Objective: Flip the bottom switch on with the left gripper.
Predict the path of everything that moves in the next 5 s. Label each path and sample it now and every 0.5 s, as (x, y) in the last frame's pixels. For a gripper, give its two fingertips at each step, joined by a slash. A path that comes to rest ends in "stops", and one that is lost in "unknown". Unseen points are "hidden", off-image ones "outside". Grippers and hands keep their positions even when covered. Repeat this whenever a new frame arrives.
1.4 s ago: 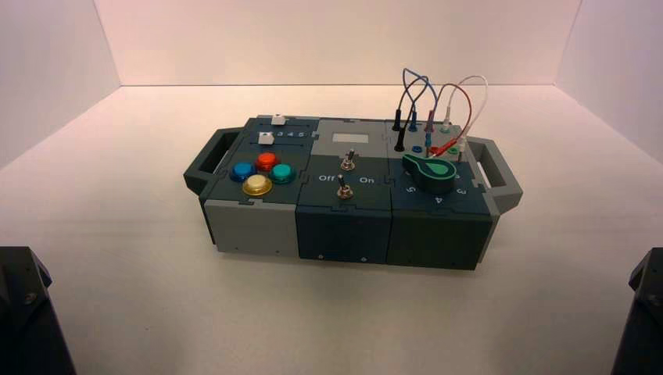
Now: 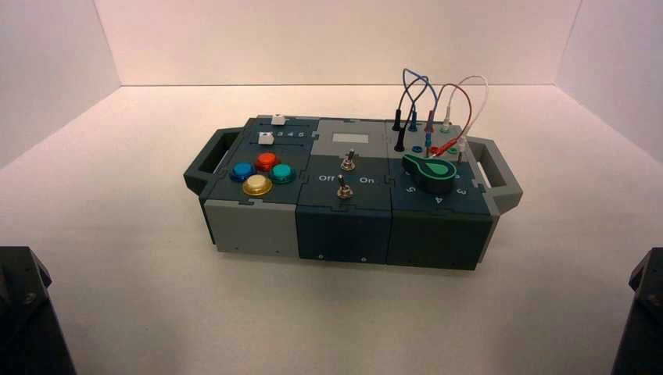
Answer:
robot's left gripper: outside outside outside (163, 9)/(163, 9) (208, 41)/(208, 41) (224, 78)/(224, 78) (254, 89)/(254, 89) (297, 131)/(297, 131) (340, 158)/(340, 158) (326, 167)/(326, 167) (324, 183)/(324, 183)
robot's right gripper: outside outside outside (494, 77)/(496, 77) (487, 126)/(490, 127) (483, 160)/(485, 160) (478, 165)/(478, 165) stops

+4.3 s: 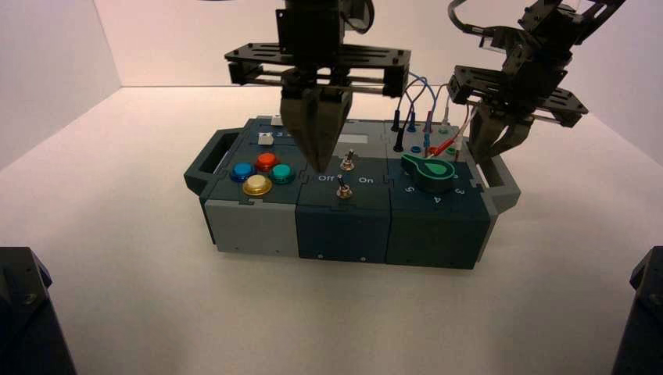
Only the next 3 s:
robot's left gripper: (325, 165)/(325, 165) (325, 179)/(325, 179) (324, 181)/(324, 181) (332, 179)/(332, 179) (333, 181)/(333, 181) (341, 176)/(341, 176) (350, 178)/(350, 178)

